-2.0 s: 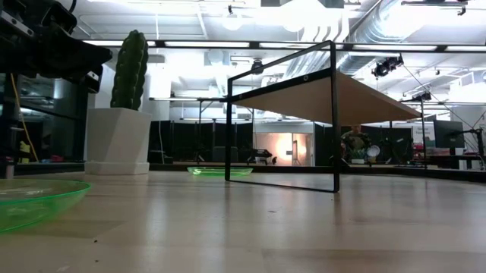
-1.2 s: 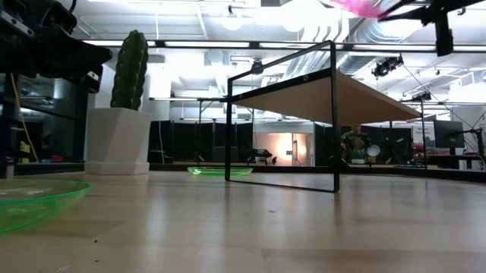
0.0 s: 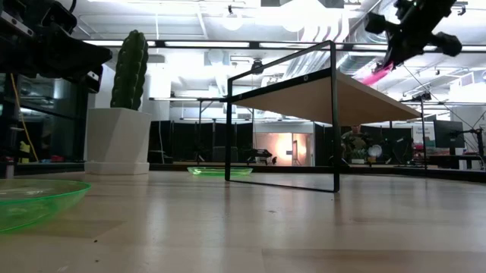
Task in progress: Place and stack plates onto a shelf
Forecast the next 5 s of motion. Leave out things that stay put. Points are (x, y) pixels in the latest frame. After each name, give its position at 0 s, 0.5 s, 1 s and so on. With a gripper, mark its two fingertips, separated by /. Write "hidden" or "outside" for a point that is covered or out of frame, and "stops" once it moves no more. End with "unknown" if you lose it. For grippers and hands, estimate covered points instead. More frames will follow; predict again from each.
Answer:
pink translucent plate: (369, 79) (364, 90) hidden hidden hidden hidden hidden hidden hidden hidden hidden
robot's right gripper: (384, 69)/(384, 69) (380, 89)/(380, 89) (379, 94)/(386, 97) (339, 84)/(347, 90) (310, 79)/(310, 79) (317, 96)/(317, 96) (321, 93)/(321, 93) (311, 97)/(311, 97) (325, 104)/(325, 104) (329, 84)/(329, 84) (338, 53)/(338, 53)

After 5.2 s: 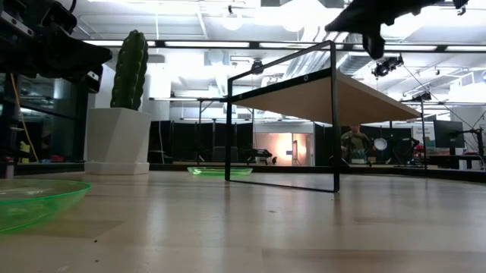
green translucent plate: (19, 202) (19, 202) (19, 202) (19, 202) (19, 202) (19, 202) (19, 202) (22, 204) (38, 210) (55, 217) (56, 217)
robot's left gripper: (110, 56)/(110, 56) (110, 56)/(110, 56) (111, 47)/(111, 47) outside outside (27, 37)/outside (0, 167)/outside outside outside outside outside
robot's right gripper: (327, 29)/(327, 29) outside outside outside outside outside outside outside outside outside outside

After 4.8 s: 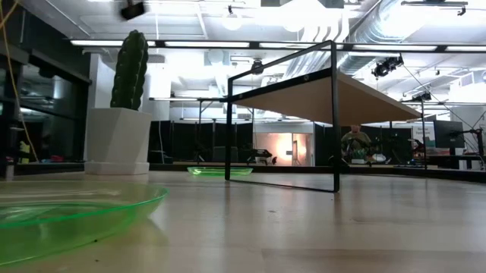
robot's left gripper: outside (271, 53)/(271, 53) (312, 68)/(312, 68) (327, 84)/(327, 84) (322, 87)/(326, 84) (311, 82)/(321, 74) (290, 4)/outside outside outside outside outside

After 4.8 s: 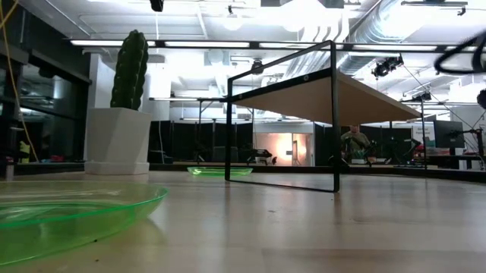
green translucent plate: hidden hidden hidden hidden (296, 36) (303, 76) (305, 80) stops
robot's left gripper: outside outside outside outside outside outside outside outside outside outside (106, 113)/(88, 92)
robot's right gripper: outside outside outside outside (328, 32)/(328, 32) (335, 69)/(335, 69) (344, 79)/(344, 79) outside/(326, 15) outside outside outside

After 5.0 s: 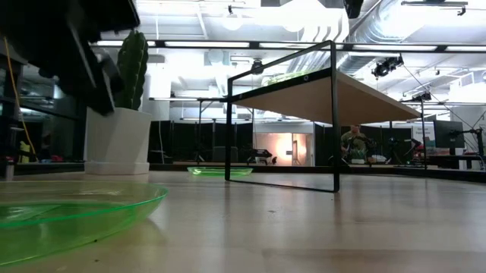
green translucent plate: (56, 217) (56, 217) (62, 149) (68, 82) (151, 50) (234, 18) (286, 47) (304, 52) (311, 64) (311, 73) (310, 80)
robot's left gripper: (106, 113)/(88, 92) (71, 179)/(49, 166) (57, 204)/(46, 198) (100, 109)/(100, 109) (170, 19)/(170, 19) (220, 24)/(220, 24) (255, 51)/(255, 51) (270, 64)/(270, 64) (274, 73)/(274, 73) (271, 77)/(276, 71) (264, 58)/(271, 44)

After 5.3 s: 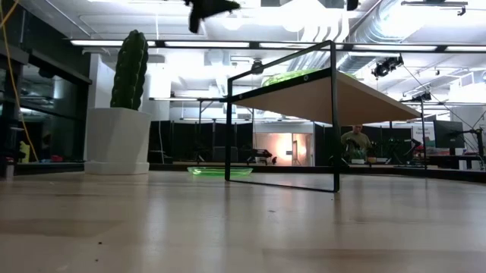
robot's left gripper: (241, 6)/outside outside outside outside (217, 89)/(225, 82) (200, 151)/(210, 149) (176, 163)/(188, 159) (184, 162)/(195, 157) (179, 174)/(190, 170) (184, 175)/(191, 172) (194, 151)/(194, 151)
robot's right gripper: outside outside outside outside outside outside outside stops

